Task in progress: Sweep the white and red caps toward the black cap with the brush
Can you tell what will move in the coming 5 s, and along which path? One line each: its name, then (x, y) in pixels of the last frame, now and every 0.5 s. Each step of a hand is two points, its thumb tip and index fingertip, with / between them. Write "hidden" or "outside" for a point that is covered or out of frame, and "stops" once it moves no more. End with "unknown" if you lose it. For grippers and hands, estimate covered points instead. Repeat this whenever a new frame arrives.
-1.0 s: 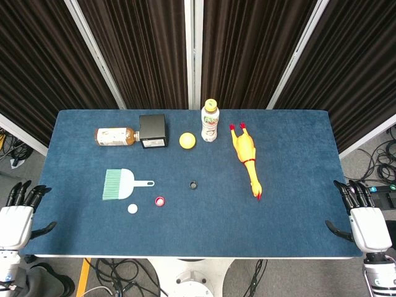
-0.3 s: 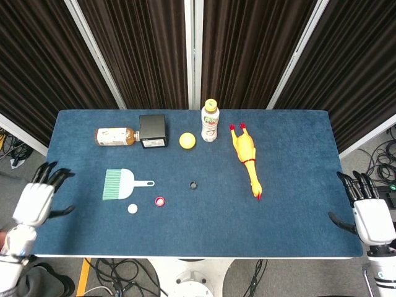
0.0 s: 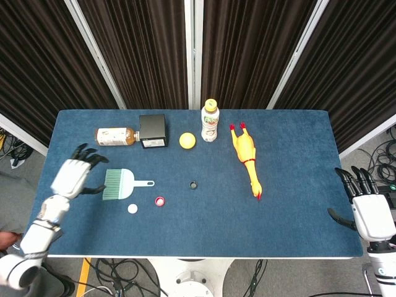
mint green hand brush: (124, 184) (124, 184) (124, 184) (124, 184) (124, 185) (124, 186) (125, 186) (117, 188) (128, 204) (147, 201) (174, 193)
left robot hand: (105, 186)/(108, 161) (131, 190)/(137, 170) (140, 189)/(147, 171) (141, 188)/(149, 173) (143, 188)/(150, 176) (143, 188)/(149, 177) (138, 185)/(143, 173) (126, 186)/(128, 175) (138, 201)/(140, 190) (158, 199)/(159, 185) (187, 187)/(186, 176)
right robot hand: (328, 209)/(335, 168) (332, 210)/(341, 170) (335, 212)/(345, 171) (337, 211)/(347, 170) (336, 210)/(347, 169) (336, 210)/(348, 169) (338, 210)/(350, 169) (336, 210)/(348, 169) (337, 211)/(350, 170) (338, 211)/(351, 171) (345, 212)/(359, 171)

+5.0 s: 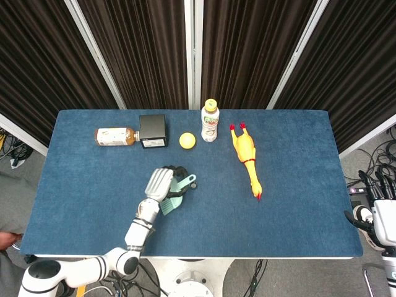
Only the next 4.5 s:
mint green hand brush: (174, 193) (185, 184) (174, 190) (186, 194) (195, 189) (197, 185) (168, 178) (143, 191) stops
red bottle cap: hidden hidden (179, 199) hidden hidden hidden (194, 194) stops
left robot hand: (187, 187)/(186, 176) (197, 179)/(197, 167) (187, 184)/(186, 172) (198, 183)/(196, 172) (206, 179)/(203, 168) (208, 176)/(207, 164) (180, 174)/(182, 160) (159, 195)/(168, 178) (146, 193)/(156, 165) (93, 183)/(92, 150)
right robot hand: (345, 212)/(359, 171) (346, 211)/(361, 171) (343, 212)/(357, 171) (349, 214)/(364, 173) (354, 216)/(371, 175) (357, 217)/(373, 174) (349, 214)/(364, 172) (347, 215)/(362, 174) (347, 215)/(360, 175) (344, 216)/(354, 175)

